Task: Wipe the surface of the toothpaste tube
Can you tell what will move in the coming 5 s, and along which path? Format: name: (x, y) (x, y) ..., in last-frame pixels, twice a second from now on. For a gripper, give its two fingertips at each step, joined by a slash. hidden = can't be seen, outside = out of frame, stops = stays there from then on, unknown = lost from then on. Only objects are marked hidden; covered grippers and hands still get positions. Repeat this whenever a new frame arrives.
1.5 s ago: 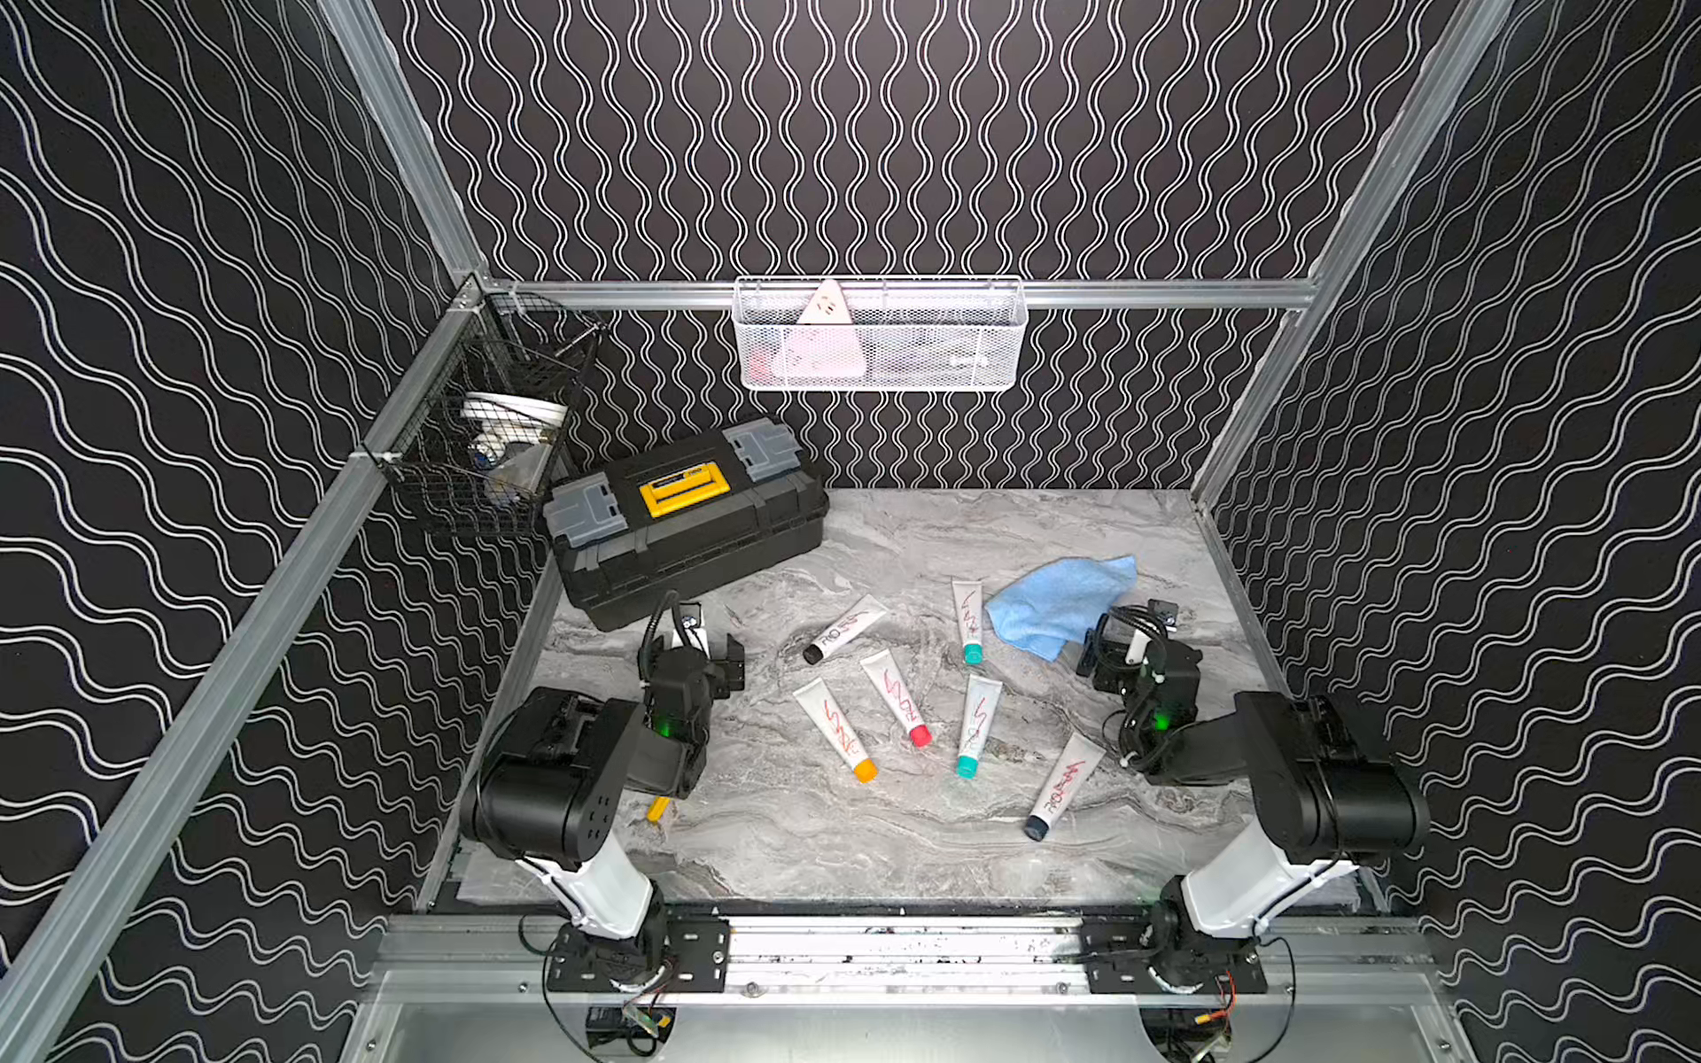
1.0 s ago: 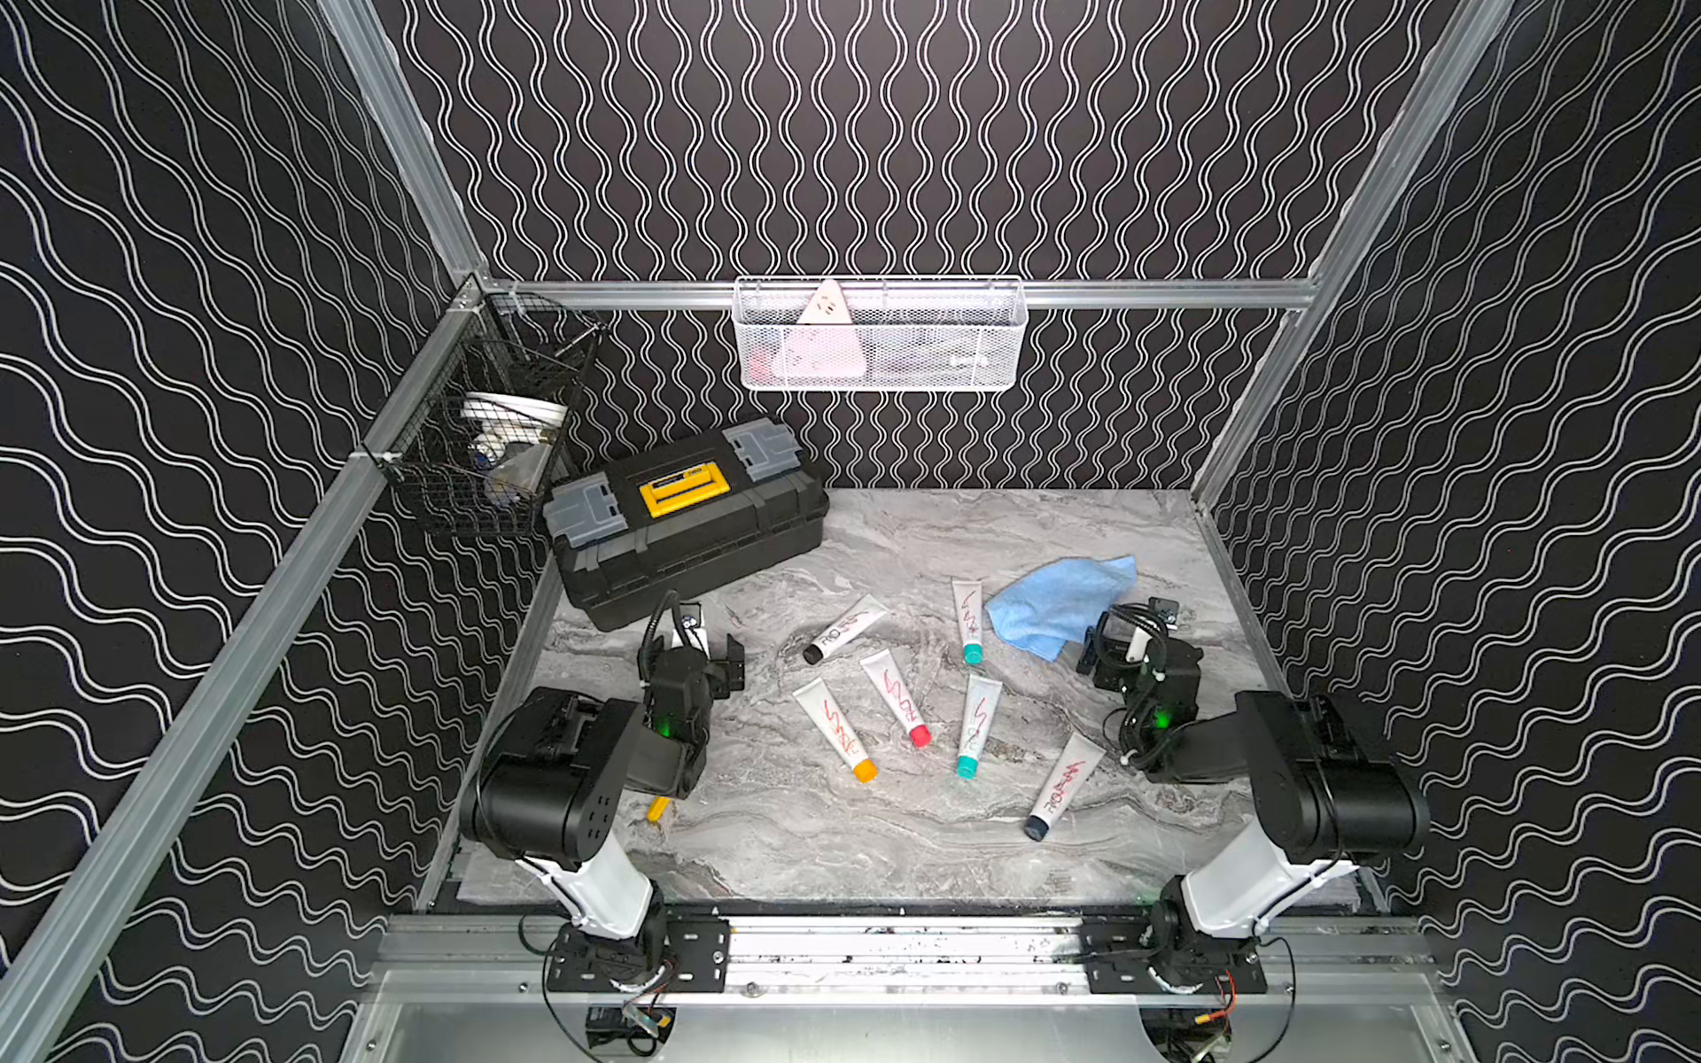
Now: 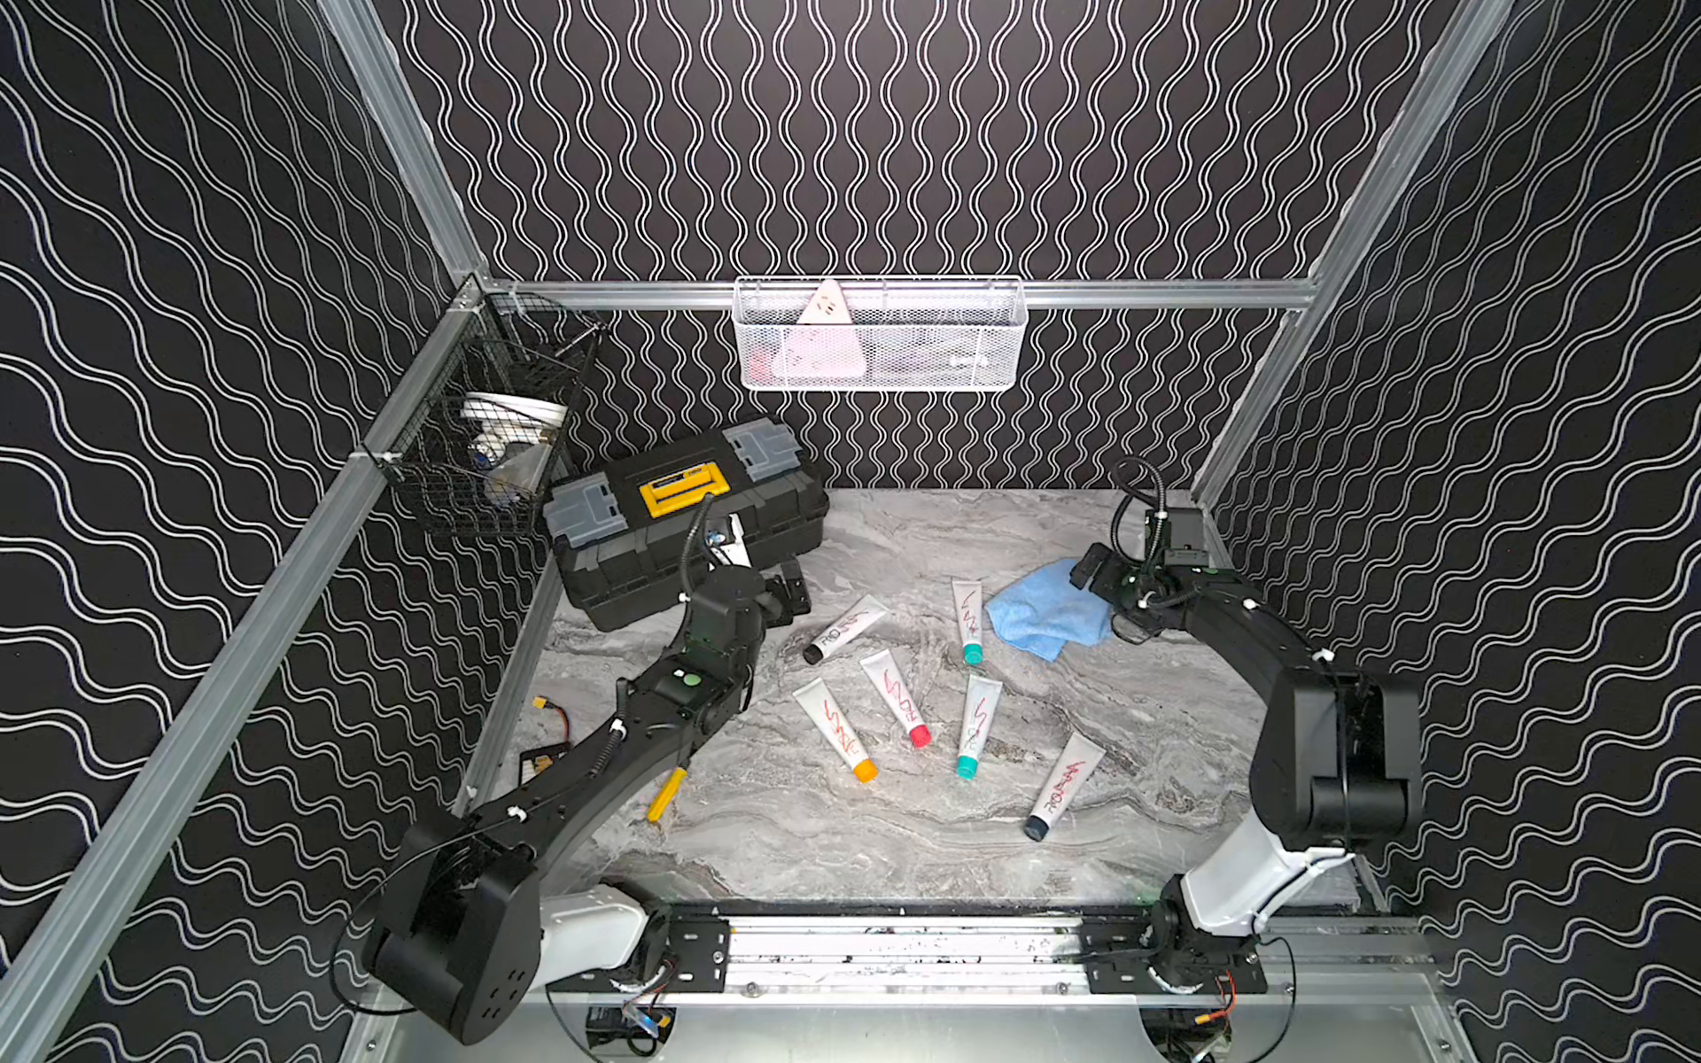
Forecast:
blue cloth: (1058, 603) (1055, 604) (1052, 605) (1053, 586) (1055, 543) (1036, 562) (1021, 574) (1007, 580) (994, 586) (965, 584) (933, 579)
robot's left gripper: (725, 568)/(794, 556) (768, 585)/(831, 576) (778, 591)/(840, 583) (778, 592)/(840, 584) (779, 588)/(839, 584) (789, 611)/(844, 616) (806, 641)/(846, 647) (822, 655)/(853, 661) stops
robot's right gripper: (1074, 571)/(1125, 603) (1038, 576)/(1091, 601) (1051, 596)/(1085, 609) (1060, 586)/(1062, 587) (1079, 517)/(1081, 518) (1053, 545)/(1054, 547) (1049, 559)/(1050, 560) (1046, 564)/(1048, 565) (1005, 566)/(1007, 567) (988, 574)/(989, 575) (941, 559)/(943, 560)

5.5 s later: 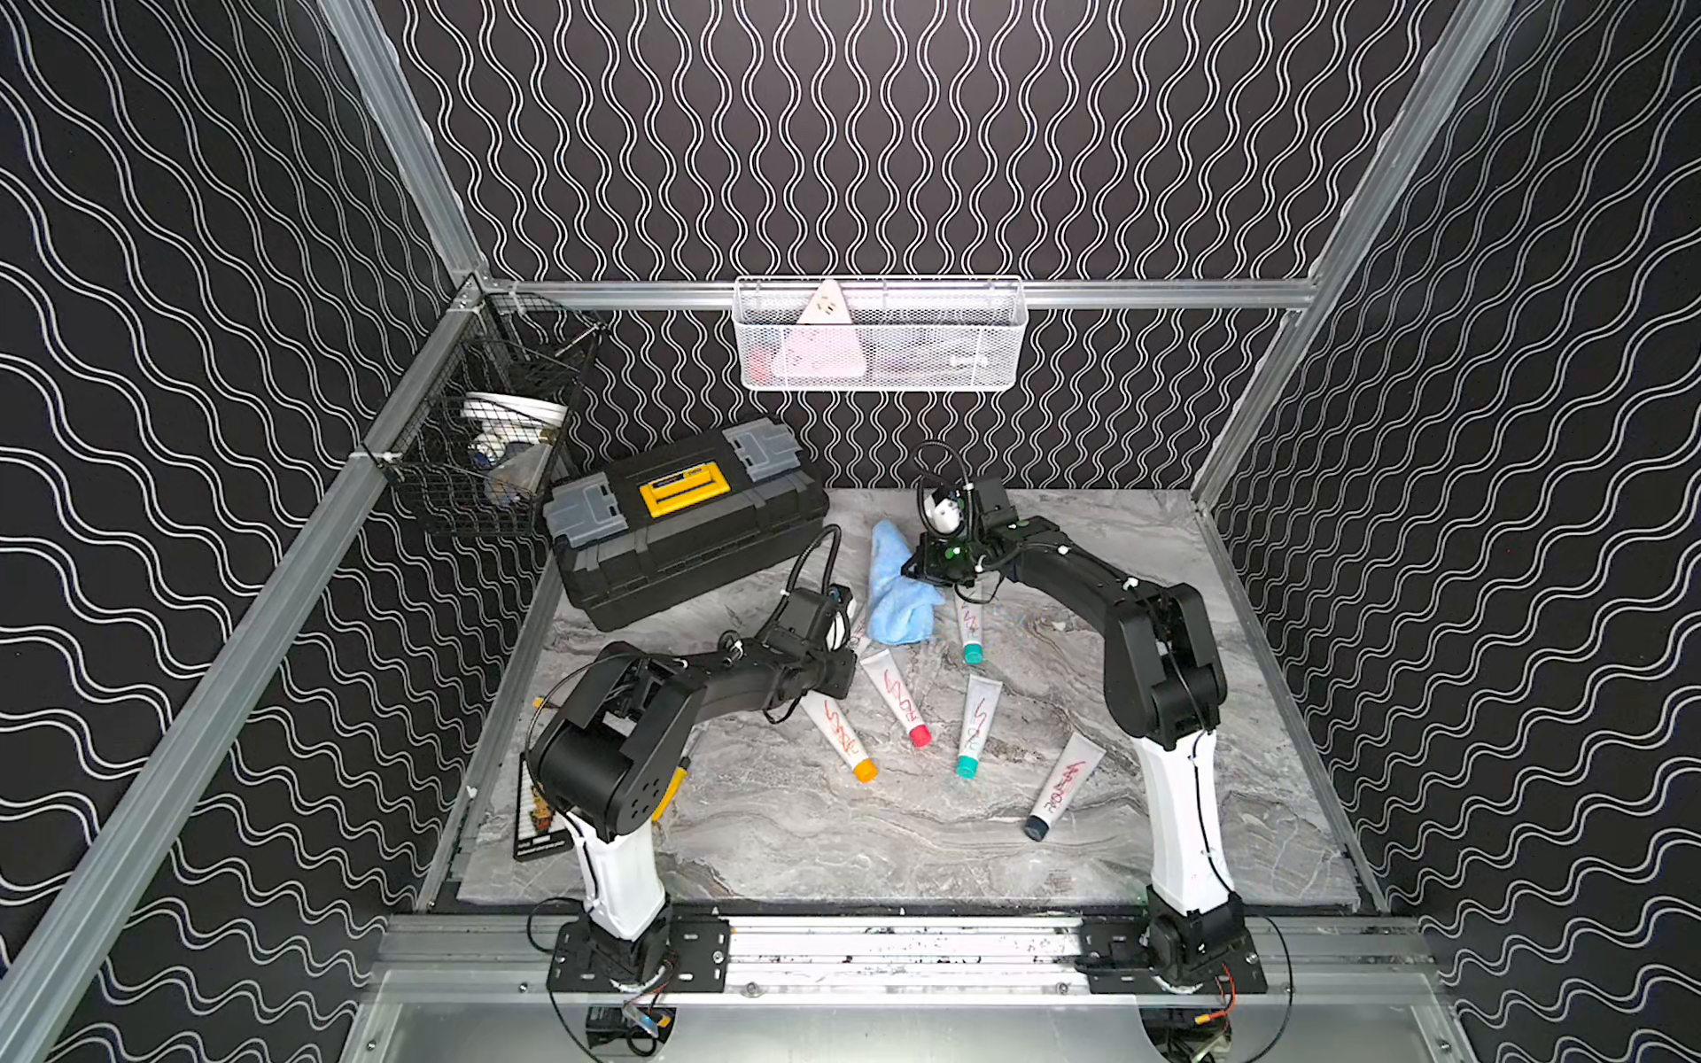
blue cloth: (898, 587) (882, 593) (876, 610) (871, 628) (878, 615) (889, 593) (881, 603) (866, 629) (873, 622) (884, 603) (888, 595)
robot's right gripper: (904, 569)/(905, 570) (881, 585)/(883, 585) (868, 608)/(870, 609) (846, 637)/(848, 637) (861, 621)/(863, 621) (891, 586)/(893, 587) (877, 602)/(878, 602) (848, 639)/(849, 639) (857, 629)/(858, 629) (889, 594)/(890, 594) (882, 598)/(883, 598)

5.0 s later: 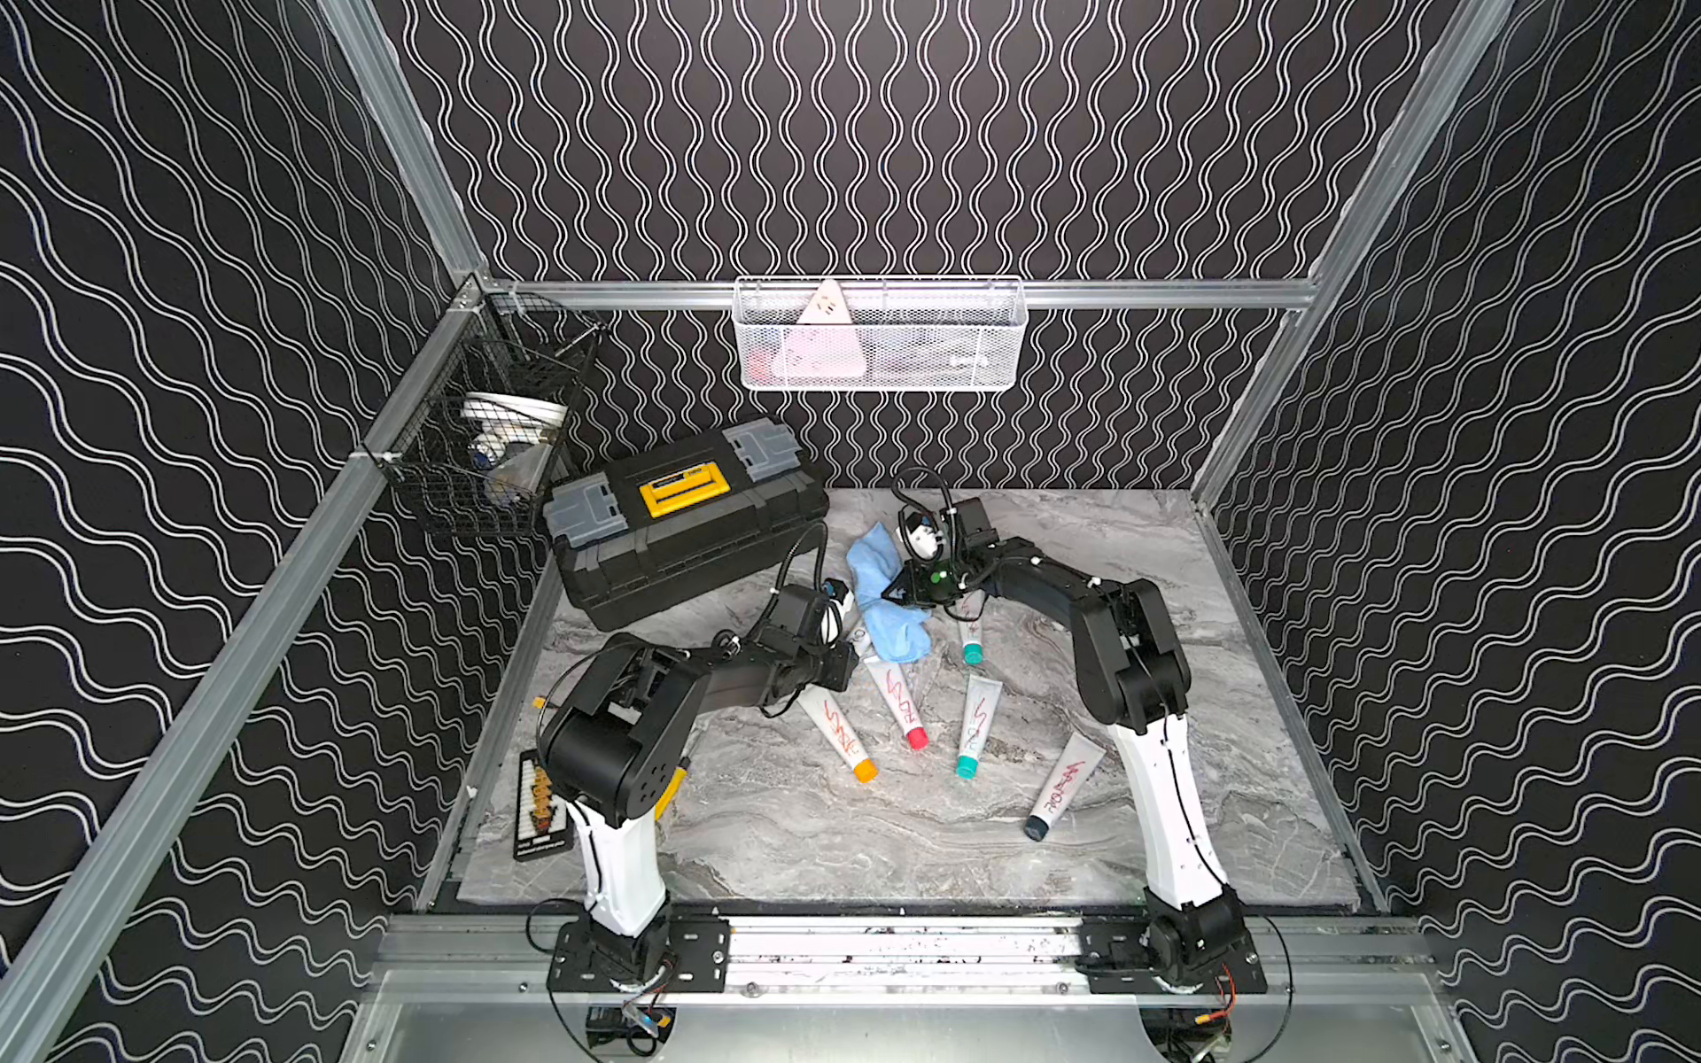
blue cloth: (888, 595) (874, 629) (869, 643) (869, 622) (890, 590) (890, 590) (866, 614) (864, 632) (865, 623) (870, 601) (874, 593)
robot's right gripper: (882, 598)/(883, 598) (852, 636)/(854, 636) (845, 641)/(847, 641) (860, 620)/(861, 620) (888, 590)/(889, 591) (885, 592)/(886, 592) (859, 615)/(860, 615) (845, 639)/(847, 639) (851, 625)/(852, 625) (874, 596)/(875, 596) (874, 595)/(876, 595)

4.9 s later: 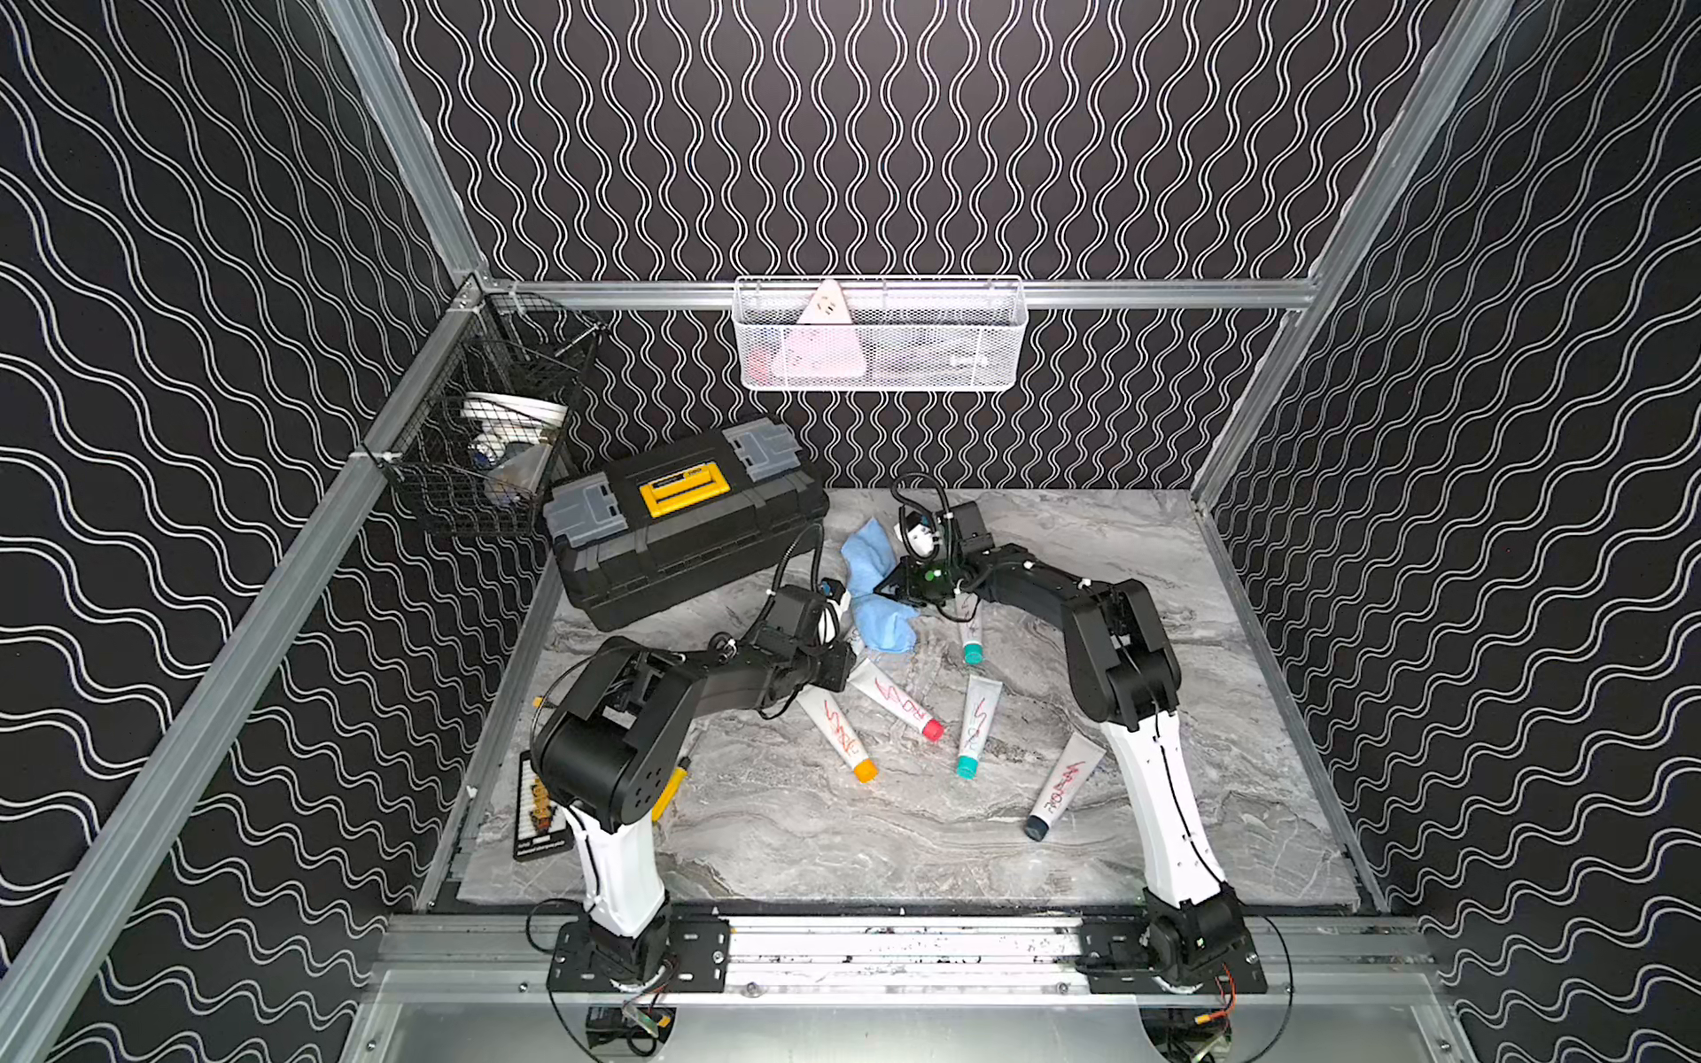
blue cloth: (877, 587) (864, 617) (861, 635) (871, 612) (924, 576) (1006, 561) (1017, 562) (1039, 556) (1057, 550) stops
toothpaste tube with black cap: (845, 640) hidden hidden (843, 632) (841, 610) (837, 581) stops
robot's left gripper: (839, 655)/(854, 660) (839, 659)/(854, 663) (841, 660)/(856, 664) (837, 657)/(852, 660) (830, 633)/(846, 634) (832, 608)/(848, 605) (828, 607)/(854, 603) (862, 601)/(895, 600) (944, 641)/(975, 646) (959, 649)/(991, 655) (956, 653)/(986, 658)
robot's right gripper: (875, 593)/(877, 593) (854, 622)/(855, 622) (839, 641)/(841, 641) (856, 611)/(857, 611) (923, 555)/(924, 555) (1009, 544)/(1012, 545) (1022, 544)/(1024, 545) (1042, 537)/(1044, 539) (1065, 527)/(1067, 528) stops

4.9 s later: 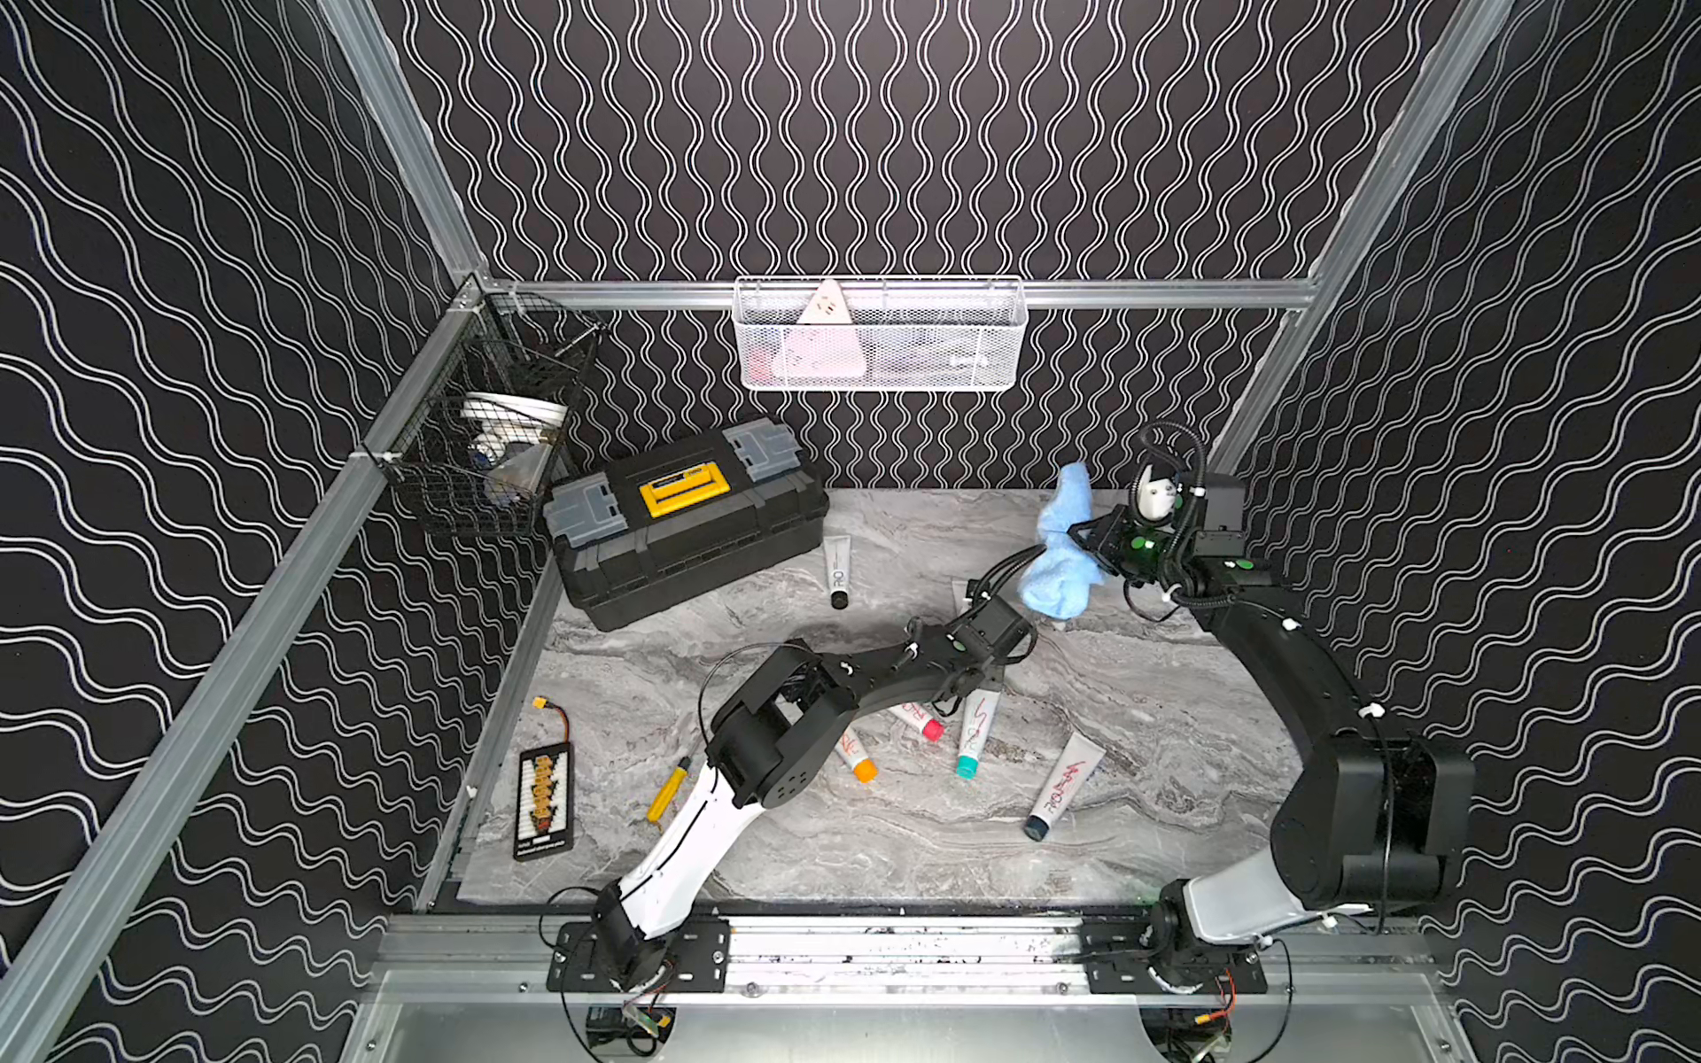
blue cloth: (1063, 547) (1058, 555) (1040, 558) (1018, 562) (972, 571) (944, 589) (927, 608) (912, 625) (917, 622) (929, 613) (933, 612)
toothpaste tube with teal cap: (967, 619) (967, 617) (939, 624) (913, 629) (905, 632) (904, 637) hidden hidden hidden hidden (906, 638)
robot's left gripper: (957, 654)/(988, 659) (959, 648)/(972, 651) (932, 653)/(947, 658) (896, 653)/(910, 658) stops
robot's right gripper: (1072, 529)/(1073, 531) (1068, 535)/(1070, 536) (1051, 545)/(1052, 546) (1024, 544)/(1025, 545) (968, 553)/(969, 554) (943, 576)/(944, 576) (923, 604)/(924, 604) (893, 628)/(894, 628) (908, 621)/(910, 622) (951, 599)/(952, 600) (924, 614)/(925, 615)

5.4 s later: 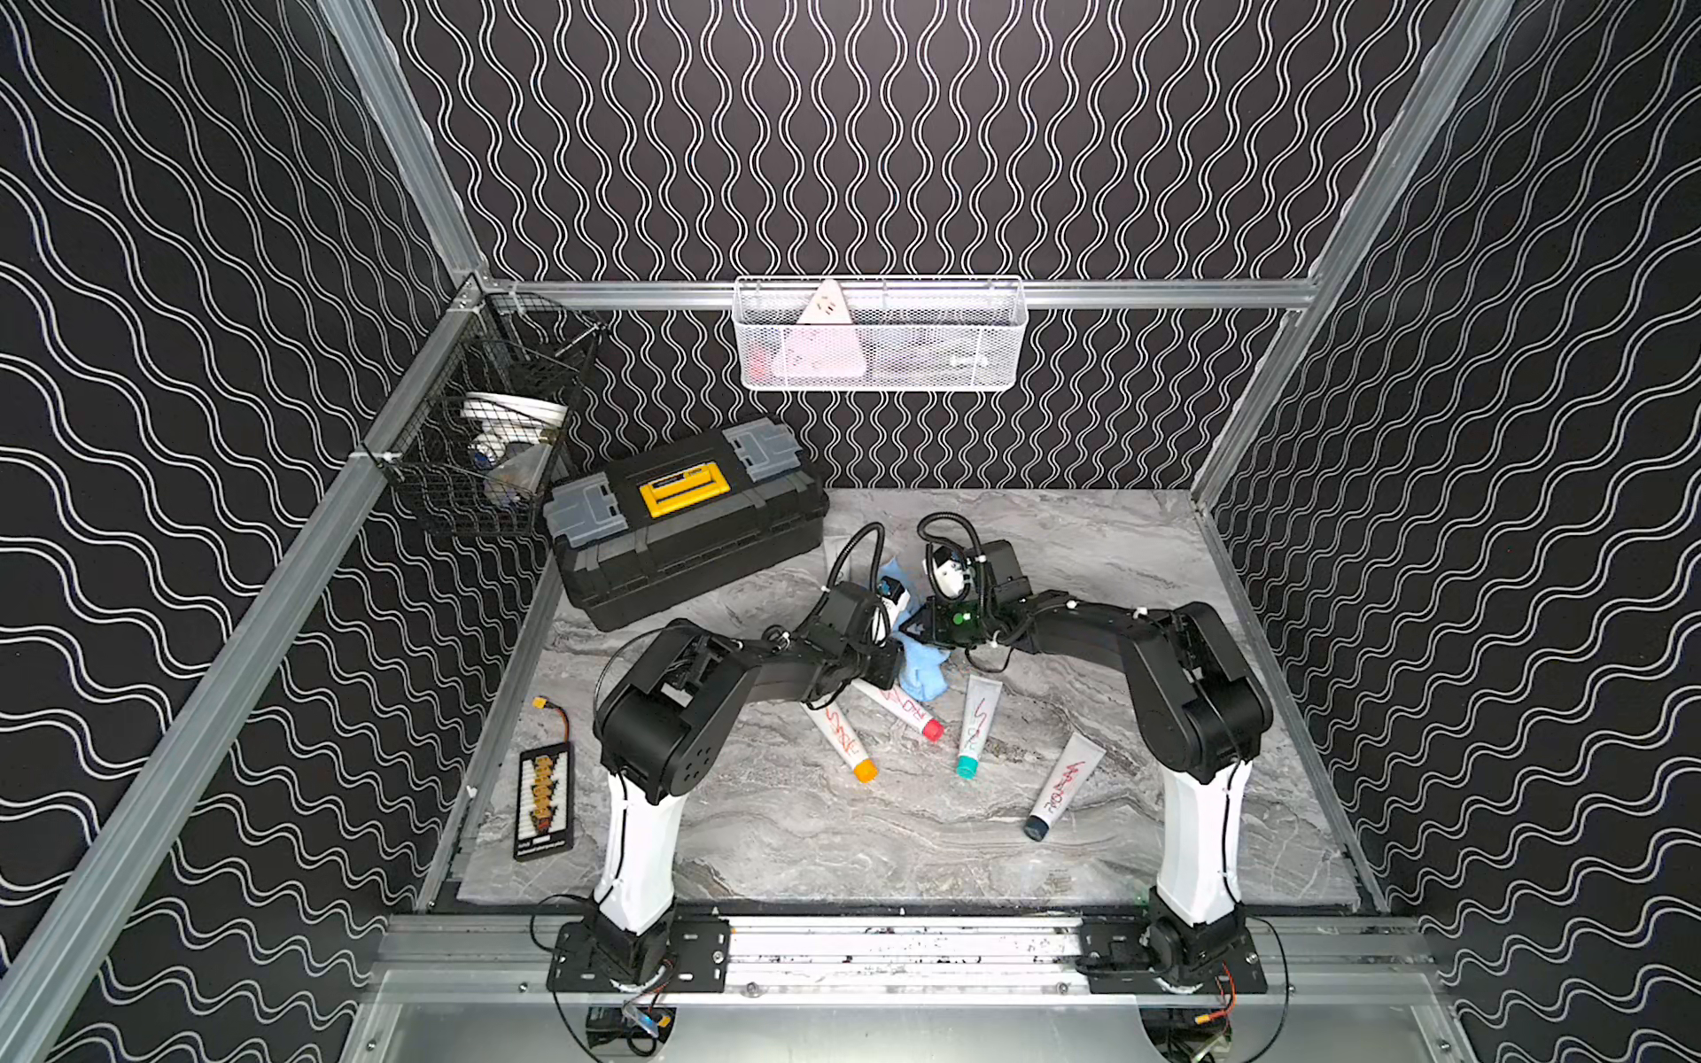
blue cloth: (914, 635) (922, 629) (947, 617) (959, 617) (939, 626) (921, 640) (928, 637) (942, 618) (947, 608) (914, 632) (912, 625)
robot's right gripper: (899, 632)/(901, 633) (904, 631)/(905, 631) (950, 612)/(952, 613) (961, 609)/(963, 610) (927, 626)/(928, 627) (904, 643)/(905, 643) (922, 636)/(924, 636) (956, 605)/(957, 606) (938, 607)/(939, 608) (897, 634)/(899, 634) (894, 617)/(896, 617)

